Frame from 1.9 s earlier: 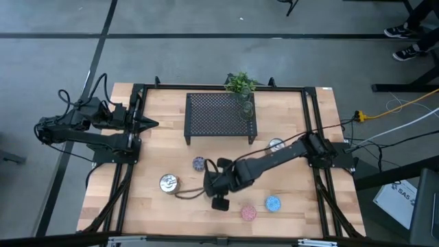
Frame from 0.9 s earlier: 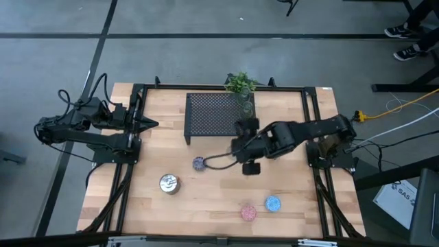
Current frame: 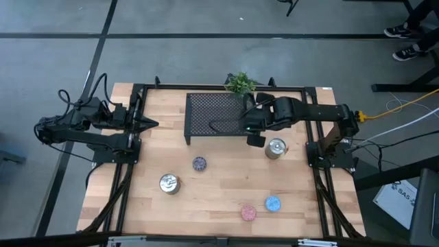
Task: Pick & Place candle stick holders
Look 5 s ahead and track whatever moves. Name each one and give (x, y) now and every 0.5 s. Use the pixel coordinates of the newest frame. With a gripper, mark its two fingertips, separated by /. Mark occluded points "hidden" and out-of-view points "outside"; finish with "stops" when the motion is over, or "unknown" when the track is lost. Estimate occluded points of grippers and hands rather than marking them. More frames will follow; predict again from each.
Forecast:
robot's right gripper: (252, 120)/(253, 119) (250, 124)/(251, 122) (248, 123)/(249, 122) (247, 123)/(248, 122) (245, 123)/(246, 117) (241, 142)/(242, 135) (254, 157)/(255, 149) (261, 165)/(263, 158) (258, 180)/(261, 173) (259, 174)/(261, 167) (248, 169)/(251, 163)

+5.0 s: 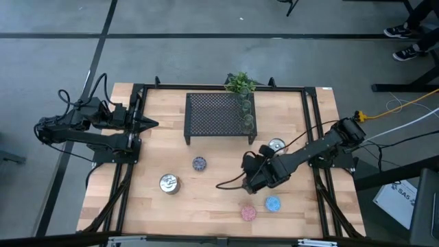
smoky silver candle holder: (276, 149) hidden hidden hidden hidden hidden hidden hidden (229, 166) (225, 164) (220, 150)
robot's right gripper: (248, 169)/(251, 163) (262, 161)/(266, 155) (271, 152)/(275, 147) (270, 155)/(273, 151) (271, 156)/(271, 155) (267, 158)/(267, 158) (259, 162)/(259, 162) (246, 169)/(246, 169) (237, 171)/(237, 171) (233, 169)/(233, 169) (231, 154)/(231, 154)

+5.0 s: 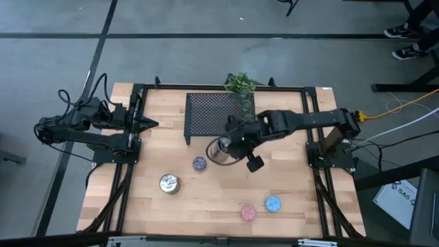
smoky silver candle holder: (220, 150) (221, 123) (224, 104) (221, 102) (224, 99) stops
robot's right gripper: (231, 154)/(231, 154) (230, 127)/(230, 127) (231, 107)/(231, 107) (227, 105)/(227, 105) (230, 100)/(230, 100) (231, 101)/(231, 101) (228, 101)/(228, 100) (227, 102)/(226, 98) (223, 110)/(222, 102) (218, 138)/(217, 130) (221, 171)/(218, 164)

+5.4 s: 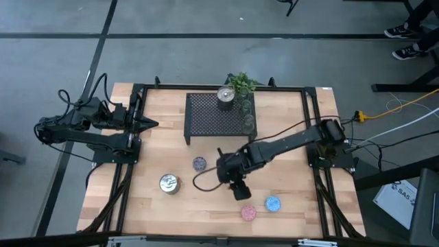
pink candle tin: (248, 213) (248, 213) hidden hidden hidden hidden hidden hidden hidden hidden (207, 182)
robot's right gripper: (229, 189)/(226, 181) (235, 207)/(235, 200) (240, 226)/(240, 217) (242, 226)/(241, 216) (244, 234)/(240, 215) (244, 230)/(237, 211) (251, 222)/(245, 204) (250, 218)/(245, 202) (238, 206)/(233, 192) (216, 191)/(213, 177) (204, 187)/(202, 173)

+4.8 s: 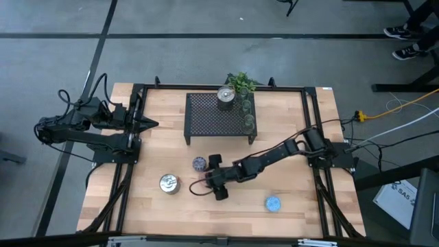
light blue candle tin: (273, 203) (273, 203) (273, 203) (273, 203) (273, 203) (272, 203) (272, 203) (255, 195) (234, 185) (213, 174) (207, 172)
robot's right gripper: (206, 186)/(204, 172) (204, 189)/(201, 175) (204, 192)/(201, 176) (207, 194)/(204, 177) (229, 196)/(227, 178) (276, 204)/(276, 186) (284, 210)/(286, 193) (275, 205)/(276, 196) (251, 189)/(252, 184) (223, 182)/(222, 177) (208, 186)/(208, 180)

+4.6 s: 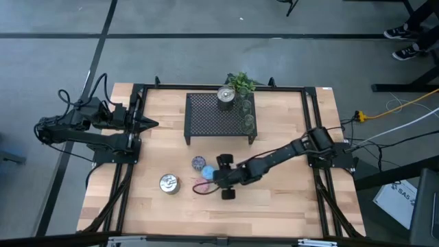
robot's right gripper: (217, 181)/(217, 176) (207, 192)/(206, 185) (193, 200)/(192, 194) (199, 196)/(197, 190) (226, 171)/(226, 165) (240, 169)/(238, 163) (253, 166)/(250, 160) (269, 163)/(266, 157) (275, 160)/(272, 154) (271, 141)/(270, 135) (270, 133)/(271, 128)

